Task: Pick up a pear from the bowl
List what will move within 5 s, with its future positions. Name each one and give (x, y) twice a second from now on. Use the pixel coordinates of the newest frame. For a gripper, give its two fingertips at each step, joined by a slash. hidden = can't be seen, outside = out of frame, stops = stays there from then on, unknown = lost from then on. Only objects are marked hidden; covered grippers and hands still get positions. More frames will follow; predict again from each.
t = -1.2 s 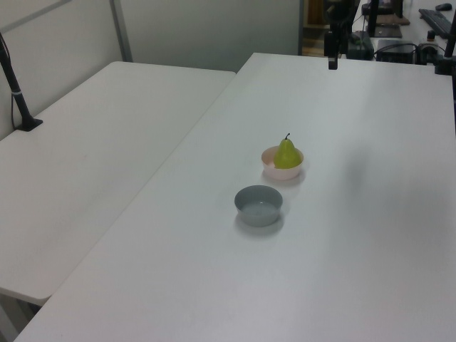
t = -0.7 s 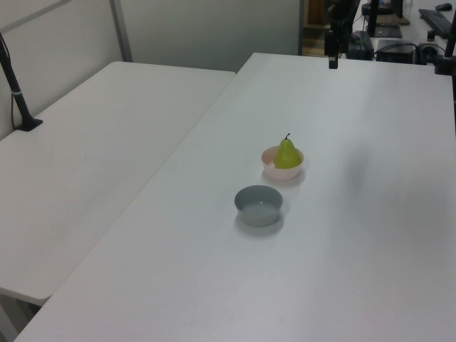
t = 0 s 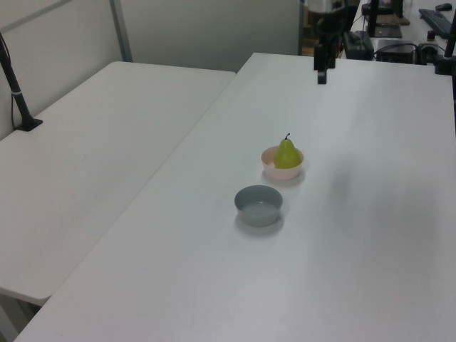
green pear: (287, 155) (287, 155) (287, 155) (287, 155) (287, 155) (284, 136) (297, 103) (322, 91) (333, 105) (327, 128) (327, 132)
gripper: (331, 69)/(323, 83) (312, 91)/(304, 106) (302, 124)/(296, 141) (292, 146)/(287, 165) (288, 153)/(284, 169) (283, 138)/(278, 152) (297, 98)/(291, 111) (332, 78)/(327, 89) (334, 106)/(330, 118) (329, 126)/(326, 140) (329, 123)/(325, 140)

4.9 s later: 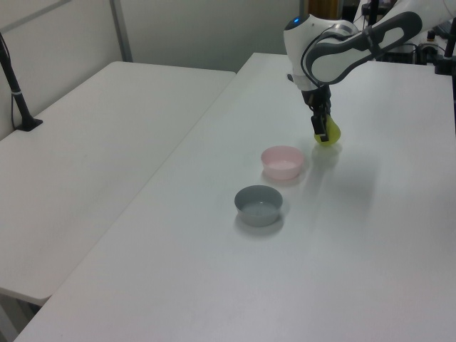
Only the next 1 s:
gripper: (329, 126)/(326, 141) (326, 115)/(322, 133) (330, 70)/(323, 86)

